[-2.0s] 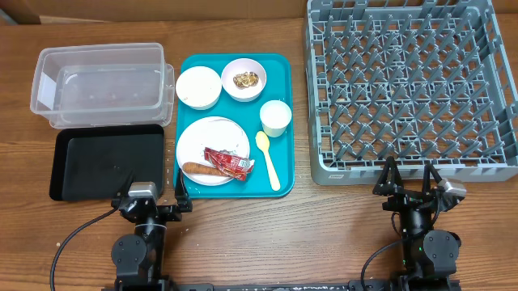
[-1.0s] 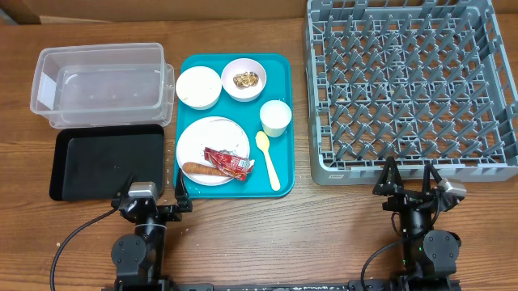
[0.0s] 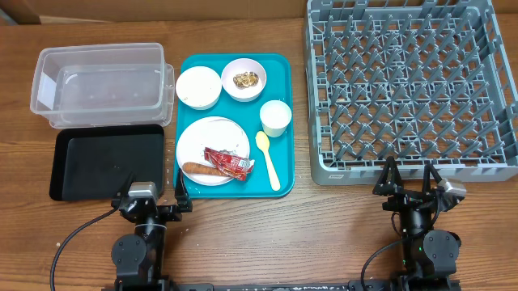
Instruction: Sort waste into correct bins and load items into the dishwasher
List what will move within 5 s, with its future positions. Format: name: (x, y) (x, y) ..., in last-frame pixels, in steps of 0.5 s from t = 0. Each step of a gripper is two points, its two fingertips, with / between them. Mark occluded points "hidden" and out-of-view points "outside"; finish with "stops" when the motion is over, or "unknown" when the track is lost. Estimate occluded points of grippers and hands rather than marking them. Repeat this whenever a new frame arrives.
robot's left gripper: (136, 173)/(179, 170) (136, 173)/(179, 170) (136, 173)/(179, 170) (136, 173)/(179, 170) (136, 173)/(179, 170) (136, 173)/(179, 170) (136, 173)/(179, 170) (130, 165)/(175, 163) (123, 141)/(178, 151) (144, 79)/(191, 90) (172, 88)/(208, 85)
robot's right gripper: (390, 157)/(427, 164) (390, 157)/(427, 164) (390, 157)/(427, 164) (390, 157)/(427, 164) (390, 157)/(427, 164) (390, 157)/(427, 164) (390, 157)/(428, 164) (391, 154)/(430, 155) (403, 157)/(447, 149) (397, 139)/(443, 133) (367, 119)/(408, 124)

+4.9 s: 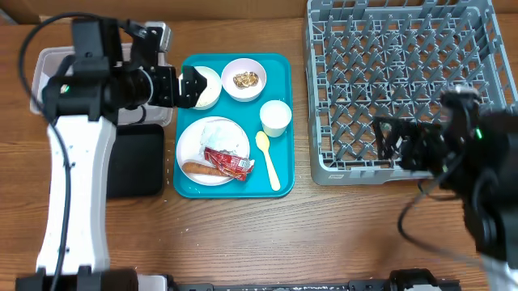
crumpled white napkin: (220, 137) (220, 137) (221, 139) (222, 141) (189, 105) (151, 92) hidden hidden (132, 95) stops
red wrapper: (228, 163) (228, 163) (228, 164) (227, 164) (226, 158) (222, 158) (219, 160) (219, 160) (220, 160) (223, 161) (226, 137)
robot's left gripper: (167, 82)/(205, 83) (203, 120)/(232, 122) (206, 135)/(230, 137) (221, 143)/(221, 143) (199, 95)/(200, 95) (125, 78)/(130, 76) (114, 98)/(155, 83) (191, 128)/(231, 124) (208, 159)/(237, 153) (218, 165)/(230, 162) (221, 150)/(221, 150)
robot's right gripper: (373, 120)/(416, 124) (354, 127)/(392, 136) (353, 135)/(392, 143) (357, 131)/(384, 137) (322, 132)/(347, 132) (303, 131)/(329, 129) (299, 132)/(327, 131) (299, 136)/(330, 135) (300, 140)/(332, 138) stops

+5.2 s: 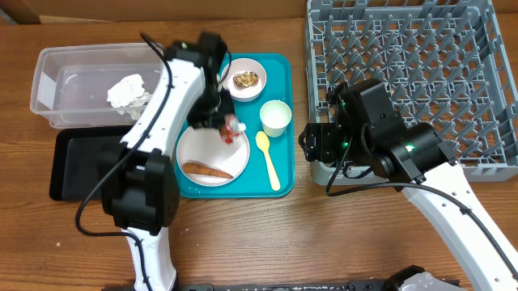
red wrapper: (227, 126) (171, 84) (120, 98) hidden (116, 104) stops
carrot: (206, 170) (206, 170) (206, 170) (206, 170) (206, 170) (206, 169) (206, 168) (208, 168) (209, 164) (187, 169) (156, 176)
robot's left gripper: (218, 127)/(218, 127) (140, 70)/(140, 70) (102, 91)/(136, 67) (113, 80)/(157, 58) (170, 155)/(207, 135) (187, 173)/(208, 158) (191, 172)/(210, 157) (200, 174)/(216, 163) (208, 168)/(212, 165) (175, 124)/(180, 121) (107, 164)/(111, 160)

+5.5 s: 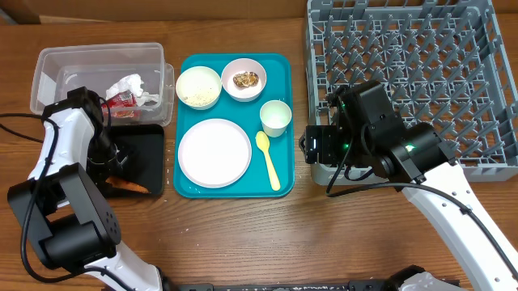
white cup: (275, 118) (275, 118) (275, 118) (275, 118) (275, 117) (274, 110) (273, 94) (271, 64) (294, 74) (296, 79) (298, 75)
robot's left gripper: (113, 191)/(132, 168) (111, 132)/(136, 112) (201, 88)/(233, 86) (243, 102)/(273, 105) (254, 110)/(261, 111) (256, 116)/(256, 116) (250, 82)/(250, 82) (256, 66)/(256, 66) (279, 76)/(279, 76) stops
robot's right gripper: (301, 145)/(337, 143) (301, 144)/(337, 142) (300, 141)/(335, 139) (300, 141)/(335, 139) (300, 141)/(335, 139) (299, 141)/(335, 139) (279, 115)/(315, 108) (285, 80)/(313, 67) (291, 81)/(304, 64) (290, 88)/(298, 71) (290, 87)/(297, 72)

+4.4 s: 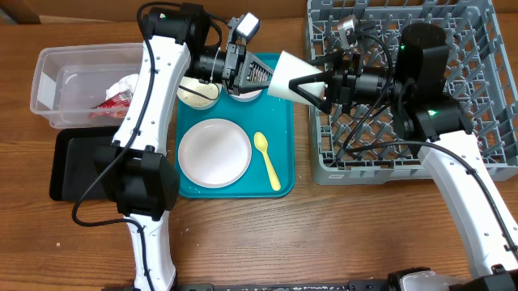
white cup: (296, 79) (297, 77) (303, 70) (342, 90) (369, 117) (367, 141) (362, 149) (359, 151) stops
robot's left gripper: (283, 77)/(283, 77) (283, 76)/(283, 76) (283, 79)/(283, 78) (271, 91)/(273, 90) (236, 88)/(241, 88) (230, 87)/(236, 87) (229, 87)/(236, 87) (228, 88)/(236, 88) (225, 88)/(233, 87) (199, 85)/(207, 83) (198, 86)/(207, 83)
robot's right gripper: (290, 86)/(299, 70) (290, 88)/(298, 73) (301, 77)/(309, 65) (339, 75)/(354, 79) (364, 118)/(389, 127) (364, 138)/(390, 146) (358, 133)/(389, 143) (353, 129)/(384, 139) (296, 118)/(326, 118) (266, 156)/(289, 151) (264, 159)/(279, 156)

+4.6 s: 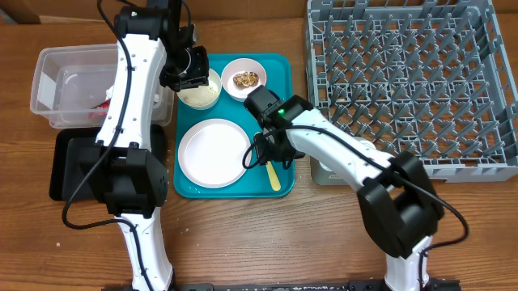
yellow spoon: (267, 160) (267, 161) (269, 159) (294, 113) (335, 83) (350, 85) (348, 89) stops
pink bowl with food scraps: (244, 79) (244, 79) (244, 79) (244, 79) (244, 79) (244, 79) (244, 79) (243, 83) (240, 91) (234, 87) (194, 93)
white bowl of rice: (198, 87) (198, 87) (198, 87) (198, 87) (198, 87) (198, 87) (198, 87) (197, 89) (195, 91) (195, 95) (198, 99)
robot's left gripper: (200, 85)/(208, 83) (198, 86)/(207, 84) (197, 87)/(207, 84) (197, 87)/(207, 84) (196, 86)/(208, 83) (211, 81)/(224, 78) (235, 72)/(253, 73) (256, 92)/(270, 98) (262, 95)/(262, 95) (255, 87)/(255, 87) (225, 66)/(225, 66)
robot's right gripper: (266, 157)/(288, 153) (265, 161)/(277, 159) (269, 163)/(271, 162) (284, 111)/(286, 111) (354, 75)/(356, 75) (338, 78)/(363, 75) (323, 75)/(349, 75) (343, 72)/(372, 76) (343, 72)/(372, 76) (343, 72)/(372, 76) (343, 76)/(372, 80)

